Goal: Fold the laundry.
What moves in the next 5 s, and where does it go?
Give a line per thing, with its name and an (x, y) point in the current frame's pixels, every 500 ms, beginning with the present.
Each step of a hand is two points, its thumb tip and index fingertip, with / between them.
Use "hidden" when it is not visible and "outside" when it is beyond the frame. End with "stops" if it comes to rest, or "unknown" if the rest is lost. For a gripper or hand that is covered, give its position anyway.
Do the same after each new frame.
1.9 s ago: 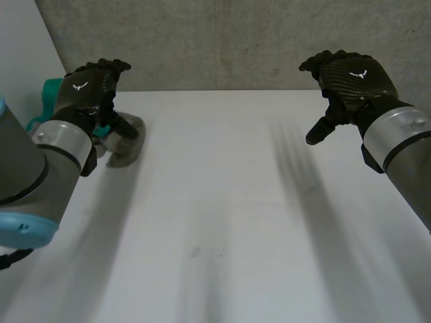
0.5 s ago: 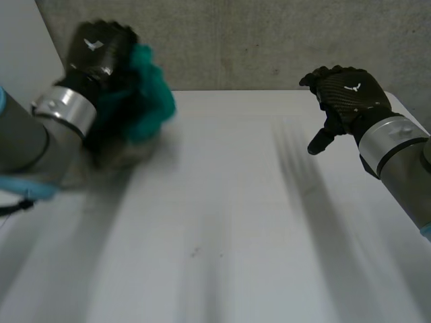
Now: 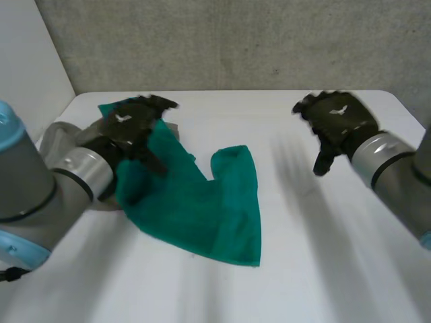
green towel: (183, 188) (183, 188) (193, 181) (242, 160) (250, 171) (254, 179) (259, 172) (270, 143) (283, 129) (294, 156) (304, 194)
grey towel: (103, 162) (103, 162) (97, 153) (67, 130) (65, 172) (55, 172) (48, 171) stops
left robot hand: (164, 171)/(176, 106) (78, 176)/(89, 124) (82, 174)/(90, 158) outside (78, 138)/(81, 85) (75, 144)/(74, 110) (97, 156)/(100, 120) (164, 184)/(174, 125) (217, 202)/(222, 153) (207, 177)/(213, 142) (196, 168)/(203, 124)
right robot hand: (319, 172)/(294, 110) (235, 222)/(205, 170) (241, 197)/(223, 172) (296, 134)/(279, 110) (299, 147)/(282, 122) (304, 160)/(288, 135) (310, 151)/(293, 124) (312, 106)/(298, 75) (308, 79)/(299, 44) (324, 115)/(312, 75) (357, 175)/(338, 123)

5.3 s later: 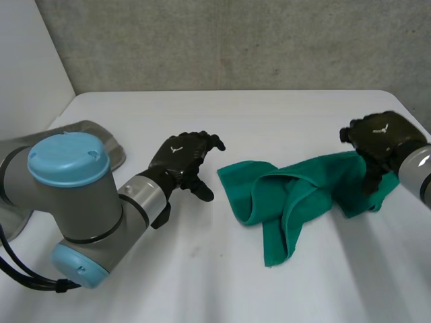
green towel: (303, 196) (300, 195) (305, 185) (302, 175) (278, 189) (255, 207) (251, 213) (246, 199) (239, 111) (230, 63) (215, 172)
left robot hand: (210, 198)/(223, 149) (209, 206)/(219, 154) (237, 217)/(244, 166) (252, 233)/(251, 175) (210, 207)/(212, 164) (166, 179)/(173, 152) (165, 187)/(171, 160) (162, 192)/(167, 166) outside outside (146, 212)/(155, 190)
right robot hand: (368, 191)/(343, 138) (335, 165)/(320, 138) (315, 131)/(303, 112) (325, 92)/(316, 74) (328, 132)/(312, 107) (320, 185)/(301, 148) (292, 203)/(283, 153) (290, 196)/(279, 174) outside outside (335, 186)/(319, 166)

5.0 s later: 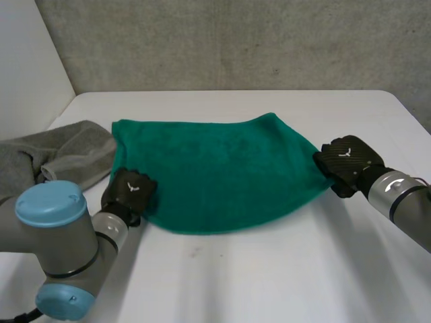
green towel: (215, 172) (223, 169) (225, 168) (231, 187) (239, 211) (237, 113) (237, 88) (242, 174) (251, 186) (256, 181) (246, 180)
left robot hand: (146, 212)/(155, 190) (120, 227)/(133, 175) (130, 219)/(138, 186) (116, 234)/(126, 210) (93, 256)/(107, 237) outside outside (131, 248)/(141, 232) (141, 201)/(150, 184) (153, 152)/(160, 134) (146, 158)/(156, 123)
right robot hand: (335, 186)/(319, 166) (359, 183)/(350, 168) (364, 185)/(356, 172) (383, 206)/(367, 190) (408, 233)/(380, 212) outside outside (395, 211)/(378, 196) (386, 188)/(369, 168) (373, 161)/(358, 134) (364, 168)/(348, 128)

